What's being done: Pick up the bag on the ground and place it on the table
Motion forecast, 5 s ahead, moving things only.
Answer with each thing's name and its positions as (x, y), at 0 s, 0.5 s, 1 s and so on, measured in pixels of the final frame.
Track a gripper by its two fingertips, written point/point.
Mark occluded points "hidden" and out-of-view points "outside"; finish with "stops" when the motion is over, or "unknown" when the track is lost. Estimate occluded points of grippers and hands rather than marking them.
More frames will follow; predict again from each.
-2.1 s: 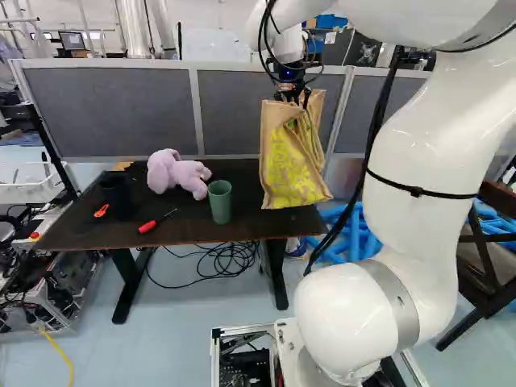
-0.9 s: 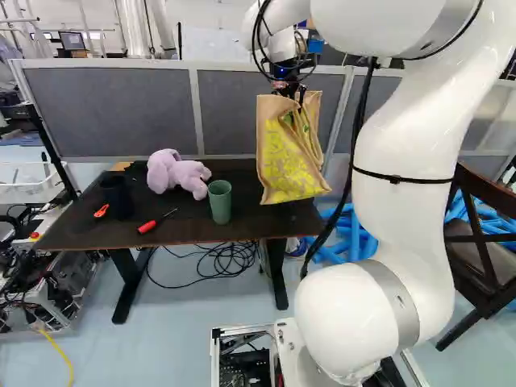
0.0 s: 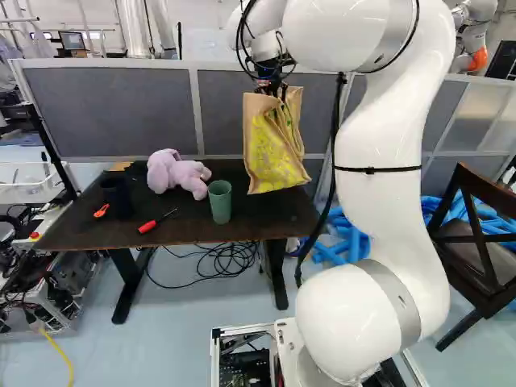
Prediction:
yellow and tan tote bag: (273, 144) (279, 144) (281, 142) (276, 146) (270, 153) (263, 160) (258, 167) (257, 171) stops
robot's right gripper: (278, 128)/(279, 128) (276, 127)/(277, 127) (276, 127)/(277, 127) (274, 132)/(275, 131) (267, 135)/(268, 135) (262, 143)/(263, 142) (256, 152)/(257, 152) (254, 154)/(258, 154) (243, 153)/(269, 150) (242, 147)/(272, 143) (244, 142)/(276, 138)

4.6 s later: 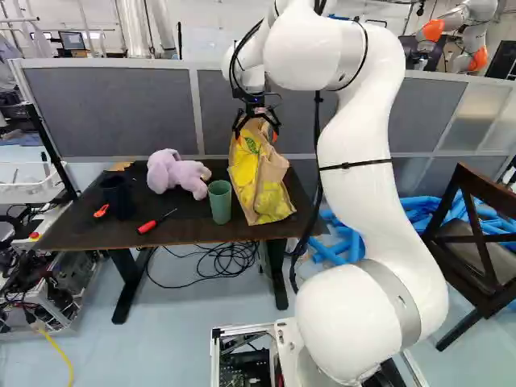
yellow and tan tote bag: (258, 174) (258, 174) (258, 174) (258, 173) (257, 167) (254, 159) (252, 151) (251, 146) stops
robot's right gripper: (242, 146)/(273, 142) (245, 141)/(277, 137) (247, 134)/(281, 130) stops

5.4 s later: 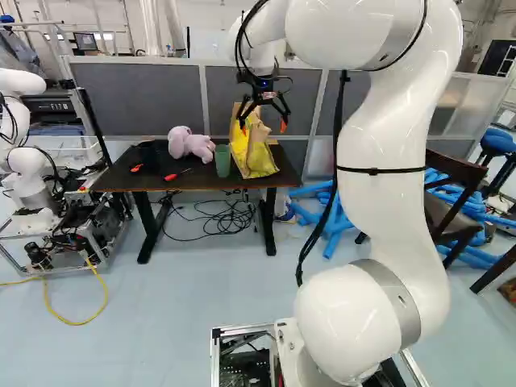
robot's right gripper: (247, 136)/(281, 133) (247, 140)/(280, 138) (247, 145)/(279, 143) (249, 150)/(280, 150) (251, 156)/(282, 156) (255, 161)/(287, 161) (259, 166)/(292, 165) (263, 170)/(297, 169) (266, 172)/(300, 171) stops

